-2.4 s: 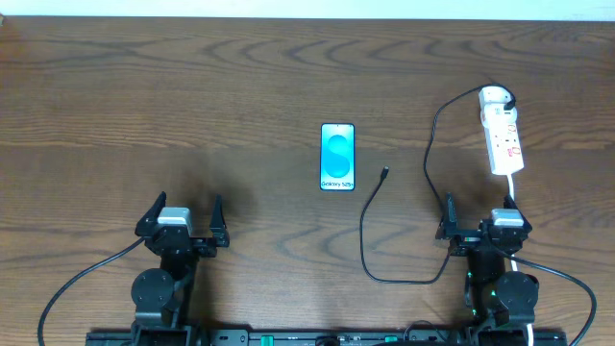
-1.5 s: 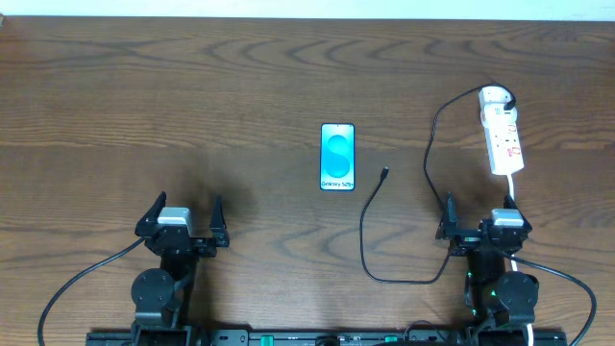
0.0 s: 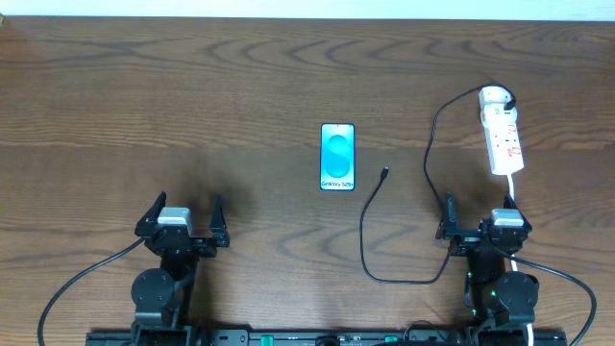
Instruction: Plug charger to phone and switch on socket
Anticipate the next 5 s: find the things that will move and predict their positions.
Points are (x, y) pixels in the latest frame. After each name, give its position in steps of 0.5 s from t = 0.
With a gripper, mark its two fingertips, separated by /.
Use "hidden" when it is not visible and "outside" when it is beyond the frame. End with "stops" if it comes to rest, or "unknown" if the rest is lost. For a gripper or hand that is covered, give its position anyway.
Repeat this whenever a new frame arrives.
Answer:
robot's left gripper: (166, 194)/(218, 198) (166, 194)/(218, 198) (173, 192)/(224, 199) (186, 182)/(238, 201) (187, 174)/(237, 184) (247, 167)/(282, 176) (247, 174)/(295, 170) (283, 164)/(330, 162) (284, 159)/(332, 155) (302, 144)/(347, 138) (314, 156)/(356, 156)

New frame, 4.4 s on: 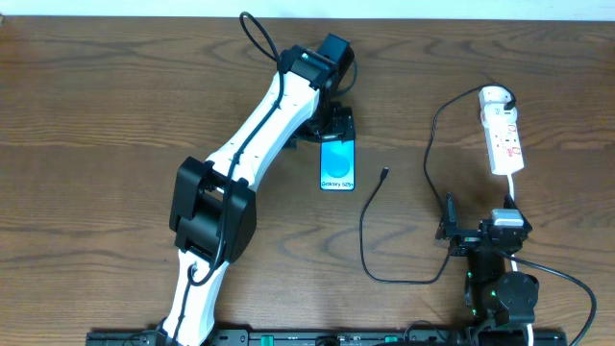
robot's left gripper: (300, 145)/(345, 140) (315, 155)/(358, 154) (317, 155)/(359, 154) (322, 151)/(364, 151) (321, 157)/(361, 157) (321, 157)/(361, 157) (321, 157)/(361, 157) (323, 158)/(358, 157) (324, 158)/(357, 158) (322, 162)/(354, 162) (321, 162)/(354, 163)

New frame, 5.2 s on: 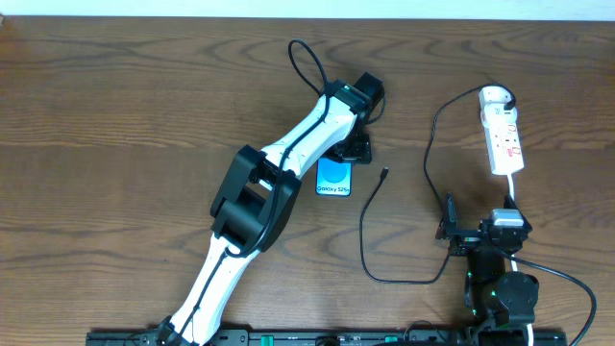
Galaxy smartphone with blue screen: (334, 163) (332, 164) (332, 169) (343, 169) (358, 148) (347, 125) (337, 113) (327, 108) (317, 103) (304, 104) (303, 104)
robot's left gripper: (317, 162)/(357, 163) (319, 166)/(352, 166) (313, 174)/(346, 175) (334, 174)/(365, 169) (355, 155)/(375, 133) (346, 133)/(358, 101) (327, 125)/(336, 90) (327, 125)/(336, 90) (312, 117)/(319, 81) (299, 119)/(304, 82) (298, 119)/(303, 82)

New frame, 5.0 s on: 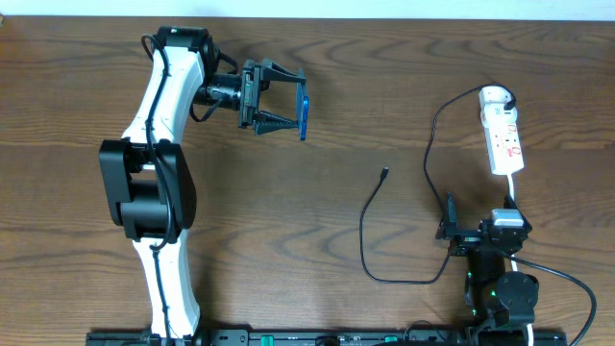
robot's right gripper: (449, 195)/(504, 196) (449, 195)/(504, 196) (449, 195)/(504, 196) (446, 192)/(500, 191) (427, 206)/(466, 182) (401, 165)/(436, 132) (340, 147)/(361, 132) (279, 121)/(334, 112) (283, 104)/(330, 104) (289, 106)/(316, 107) (289, 104)/(307, 105)

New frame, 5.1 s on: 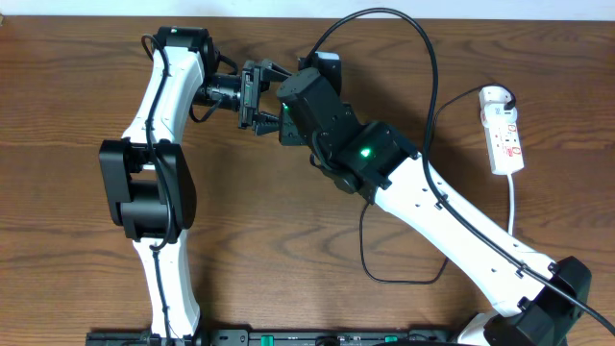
Galaxy smartphone with blue screen: hidden hidden hidden hidden (326, 98) (315, 92) (308, 97) (310, 97) (306, 97) stops
robot's left gripper: (298, 120)/(303, 83) (298, 120)/(303, 83) (297, 120)/(302, 83) (298, 123)/(302, 72) (298, 120)/(302, 74) (301, 115)/(304, 77) (309, 111)/(312, 87) (309, 109)/(312, 89) (310, 102)/(311, 95) (310, 98)/(311, 96) (308, 103)/(308, 101)
robot's right gripper: (290, 104)/(306, 104) (295, 102)/(303, 102) (301, 102)/(301, 102) (321, 91)/(321, 91) (334, 86)/(334, 86) (323, 93)/(323, 93) (316, 98)/(316, 98) (321, 97)/(321, 97) (316, 98)/(316, 98) (317, 92)/(318, 100) (371, 49)/(391, 102)

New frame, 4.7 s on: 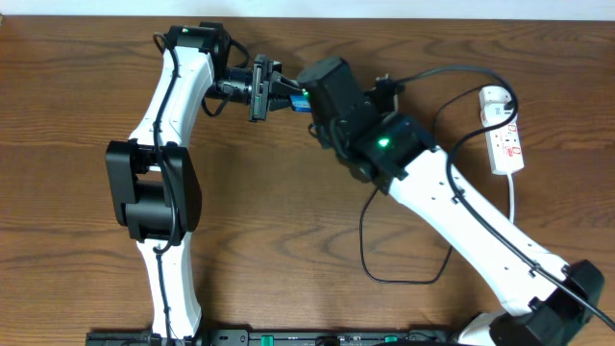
Galaxy smartphone with blue screen: (304, 97) (303, 102) (301, 107) (302, 114) (307, 119) (307, 119) (307, 119) (307, 119) (307, 118) (320, 89) (324, 67)
robot's left gripper: (311, 97)/(311, 95) (305, 105)/(306, 104) (304, 108)/(304, 107) (302, 116)/(303, 115) (309, 121)/(309, 120) (309, 121)/(309, 120) (309, 121)/(309, 120) (309, 121)/(309, 120) (309, 121)/(309, 120) (326, 86)/(326, 85) (328, 71)/(328, 71)
robot's right gripper: (323, 73)/(330, 106) (421, 69)/(453, 117) (396, 140)/(441, 162) (375, 168)/(398, 178) (374, 175)/(394, 184) (374, 177)/(389, 185) (376, 179)/(387, 184) (377, 177)/(384, 181) (380, 179)/(380, 179) (370, 170)/(370, 170) (353, 153)/(353, 153)

